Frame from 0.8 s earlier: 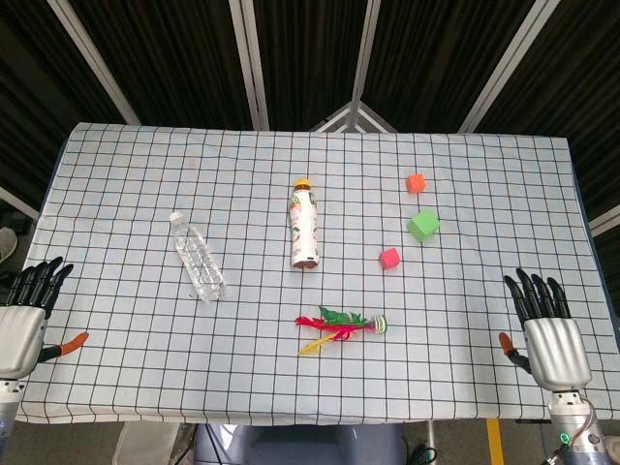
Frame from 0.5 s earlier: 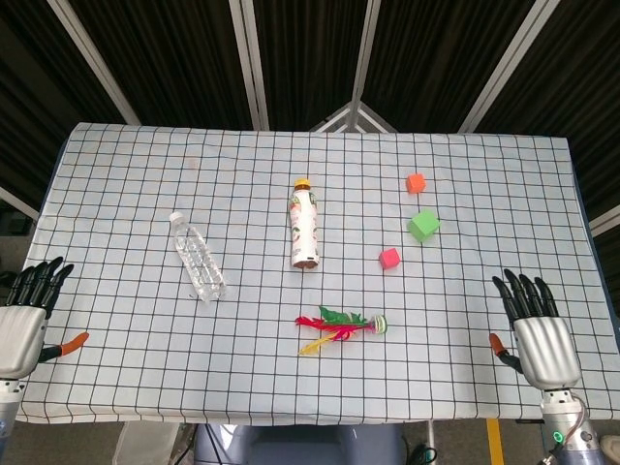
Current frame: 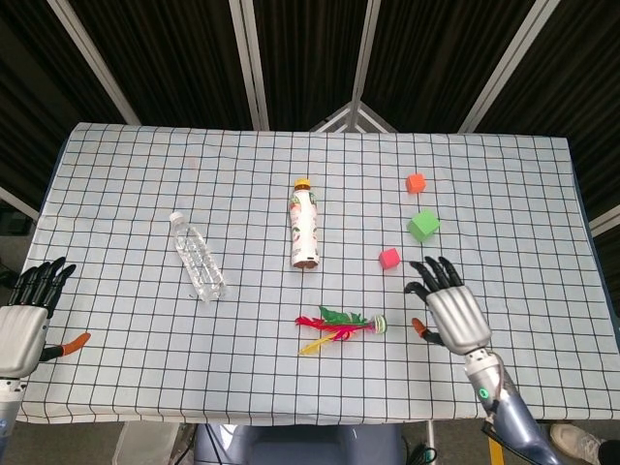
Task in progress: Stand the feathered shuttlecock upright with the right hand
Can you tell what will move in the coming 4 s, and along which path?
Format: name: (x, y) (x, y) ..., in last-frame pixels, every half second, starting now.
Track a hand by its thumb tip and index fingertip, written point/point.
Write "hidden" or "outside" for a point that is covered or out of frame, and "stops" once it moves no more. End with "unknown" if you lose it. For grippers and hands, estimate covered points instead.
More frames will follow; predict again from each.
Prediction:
feathered shuttlecock: (343, 326) (343, 326) (343, 326) (343, 326) (343, 326) (343, 327) (344, 329) (351, 312) (381, 306)
right robot hand: (414, 320)/(405, 292) (346, 325)/(339, 305) (326, 320)/(322, 306) (322, 318)/(318, 308) (321, 315)/(318, 310) (321, 316)/(319, 313) (321, 319)/(319, 316) (342, 300)/(340, 294) (387, 284)/(386, 280)

